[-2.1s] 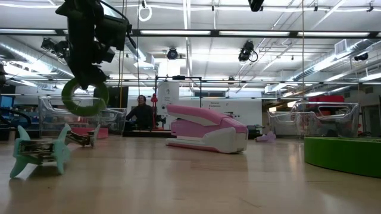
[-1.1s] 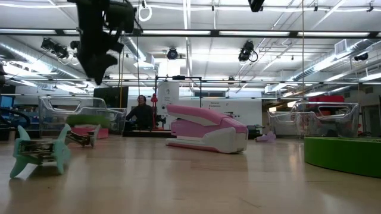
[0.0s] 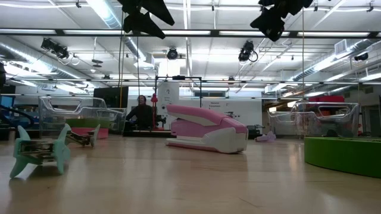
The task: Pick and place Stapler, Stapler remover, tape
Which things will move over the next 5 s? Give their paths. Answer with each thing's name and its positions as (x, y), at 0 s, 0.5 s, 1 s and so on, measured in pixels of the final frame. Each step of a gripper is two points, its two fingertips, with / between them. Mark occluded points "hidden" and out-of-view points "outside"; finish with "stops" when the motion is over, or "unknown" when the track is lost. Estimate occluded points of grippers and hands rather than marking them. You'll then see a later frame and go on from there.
green tape roll: (355, 156) (355, 156) (355, 156) (355, 156) (355, 156) (353, 155) (349, 153) (336, 111) (267, 58) hidden hidden
robot's left gripper: (164, 37)/(173, 25) (164, 37)/(173, 26) (164, 38)/(172, 27) (164, 38)/(172, 27) (164, 38)/(171, 27) (164, 38)/(171, 27) (164, 38)/(171, 27) (165, 37)/(172, 26) (171, 29)/(179, 16) outside outside
robot's right gripper: (259, 5)/(252, 25) (279, 27)/(261, 43) (311, 74)/(283, 86) (345, 105)/(305, 114) (340, 145)/(301, 144) (335, 158)/(307, 155) (328, 156)/(316, 155) (302, 119)/(295, 118) (251, 66)/(250, 66) (226, 6)/(227, 10) outside

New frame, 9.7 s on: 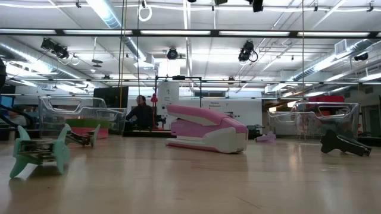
green tape roll: (221, 1) (183, 21) (146, 42) (112, 55) (93, 60) (87, 61) (83, 79) (83, 89) (91, 105) (96, 114) (97, 115)
robot's left gripper: outside outside (164, 39)/(167, 36) (123, 62)/(126, 62) (102, 68)/(105, 69) (98, 69)/(101, 71) (91, 87)/(95, 90) (96, 98)/(100, 100) (94, 96)/(104, 101) (101, 95)/(112, 98) (135, 58)/(145, 54)

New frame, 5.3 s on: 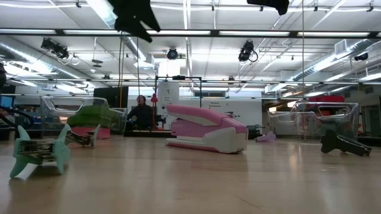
robot's left gripper: (152, 41)/(159, 32) (171, 28)/(170, 14) (192, 48)/(193, 36) (199, 44)/(191, 37) (199, 84)/(183, 84) (197, 89)/(181, 96) (192, 84)/(172, 88) (189, 95)/(166, 98) (186, 118)/(164, 121) (181, 120)/(169, 121) (180, 120)/(170, 121)
robot's right gripper: outside/(247, 1) outside outside/(250, 5) outside/(251, 6) outside/(251, 6) outside/(253, 9) stops

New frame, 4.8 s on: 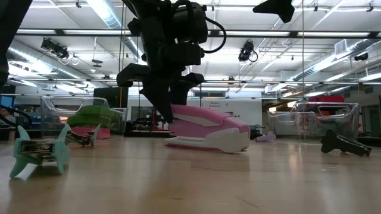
pink and white stapler: (207, 129) (210, 122) (241, 62) (240, 28) (236, 12) (228, 22) (225, 29) stops
robot's left gripper: (181, 120)/(170, 121) (179, 116)/(170, 115) (208, 65)/(201, 61) (212, 33)/(208, 30) (211, 19)/(209, 17) (204, 27)/(203, 24) (200, 33)/(197, 30) stops
robot's right gripper: outside/(253, 10) outside/(251, 5) outside outside outside outside/(265, 5) outside outside/(241, 6) (228, 20)/(229, 28) stops

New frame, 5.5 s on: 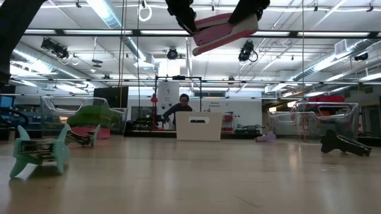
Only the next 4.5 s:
pink and white stapler: (224, 32) (240, 29) (257, 25) (261, 26) (266, 26) (267, 27) (263, 24) (265, 29) (279, 42) (298, 51)
robot's left gripper: (197, 38)/(193, 31) (190, 18)/(188, 9) (194, 5)/outside (194, 0)/(194, 0) (218, 15)/(218, 15) (223, 31)/(223, 31) (191, 28)/(191, 28) (175, 16)/(175, 16) (175, 14)/(175, 14) (175, 13)/(175, 13)
robot's right gripper: (229, 24)/(230, 28) (245, 21)/(247, 24) (262, 18)/(264, 21) (270, 18)/(272, 21) (270, 19)/(272, 22) (273, 21)/(275, 24) (271, 20)/(275, 23) (264, 22)/(269, 25) (279, 36)/(286, 37) (295, 46)/(302, 45)

